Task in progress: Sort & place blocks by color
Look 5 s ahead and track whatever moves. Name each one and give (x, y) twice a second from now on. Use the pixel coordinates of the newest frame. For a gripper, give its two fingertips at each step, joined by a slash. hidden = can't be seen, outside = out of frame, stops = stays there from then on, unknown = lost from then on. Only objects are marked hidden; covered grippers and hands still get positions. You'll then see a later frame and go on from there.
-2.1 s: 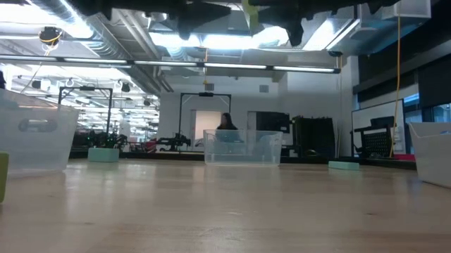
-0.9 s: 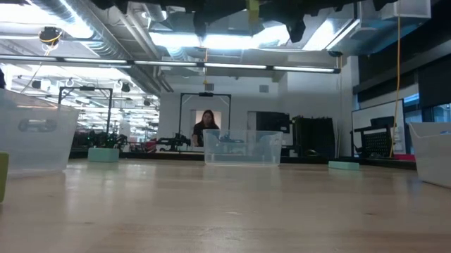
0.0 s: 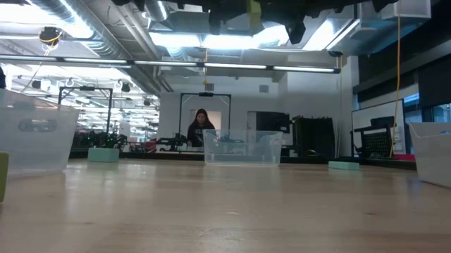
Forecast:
yellow block: (254, 15) (253, 14) (210, 14) (172, 9) (127, 20) (78, 42) (29, 64) hidden hidden hidden hidden
robot's left gripper: (267, 0)/outside outside (230, 11)/(230, 0) outside outside (153, 9)/outside (39, 74)/(26, 61) (4, 126)/outside outside outside outside
robot's right gripper: (253, 3)/(252, 15) (253, 0)/(252, 20) (278, 16)/(281, 42) outside/(293, 19) outside/(285, 4) outside/(285, 6) outside/(285, 8) stops

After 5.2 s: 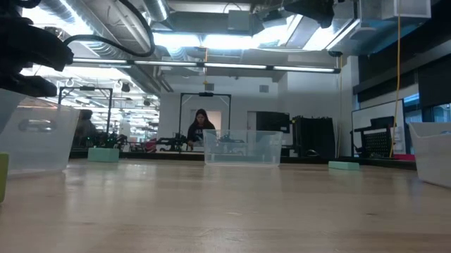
robot's left gripper: outside outside outside (15, 85)/outside (109, 30)/(106, 16) outside outside outside outside outside outside
robot's right gripper: outside/(285, 10) outside/(285, 10) outside/(285, 10) outside/(285, 10) outside/(286, 12) outside/(287, 13) outside/(286, 12) outside/(285, 5) (314, 87)/(336, 95) (328, 159)/(353, 160) (327, 170)/(352, 170)

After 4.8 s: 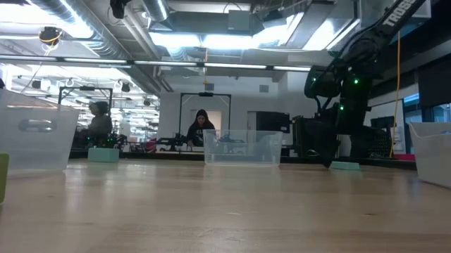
mint green block: (344, 166) (344, 166) (317, 127) (288, 34) (283, 9) (282, 7) (278, 17) (248, 1) (239, 3) (236, 2) (235, 2)
robot's left gripper: outside outside outside outside outside outside outside (192, 1)/outside outside outside outside
robot's right gripper: (325, 166)/(350, 167) (336, 171)/(352, 171) (312, 128)/(317, 133) (281, 23)/(280, 36) (279, 0)/(277, 14) outside/(277, 12) (273, 13)/(272, 25) outside/(240, 1) outside/(229, 4) stops

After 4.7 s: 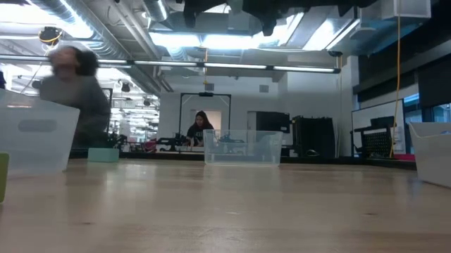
mint green block: (235, 2) (235, 2) (194, 1) (182, 1) (180, 1) (187, 12) (214, 63) (228, 122) (224, 148) (224, 149) (224, 157)
robot's left gripper: outside outside outside outside outside outside (217, 51)/(219, 45) (233, 125)/(238, 123) (229, 145)/(234, 144) (228, 145)/(235, 144) (232, 130)/(239, 127)
robot's right gripper: outside/(229, 2) outside/(229, 2) outside/(263, 15) outside/(279, 12) outside/(279, 11) outside/(279, 8) outside/(280, 10) outside/(281, 15) stops

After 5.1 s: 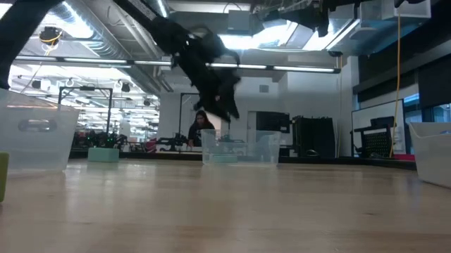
robot's left gripper: (231, 121)/(239, 118) (225, 25)/(227, 14) outside outside outside outside (161, 34)/(162, 23) (103, 123)/(105, 120) (110, 133)/(102, 133) (115, 144)/(103, 146) (109, 157)/(95, 159)
robot's right gripper: outside/(282, 17) outside/(281, 16) outside/(281, 14) outside/(278, 2) outside outside outside outside/(278, 2) outside/(278, 2) outside/(279, 10) outside/(279, 10)

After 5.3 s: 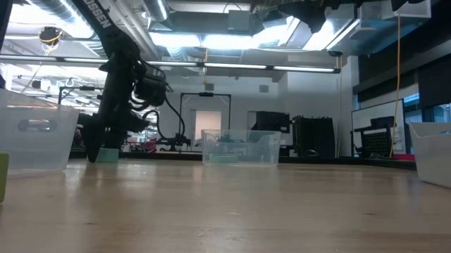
mint green block: (104, 155) (116, 137) (174, 64) (182, 40) (191, 17) (205, 23) (227, 101) (220, 146) (220, 147) (221, 152) (221, 152)
robot's left gripper: (108, 161)/(93, 161) (111, 155)/(104, 155) (192, 52)/(194, 46) outside outside (217, 19)/(219, 11) (232, 108)/(236, 107) (228, 142)/(232, 141) (224, 143)/(229, 143) (228, 128)/(235, 127) (229, 11)/outside

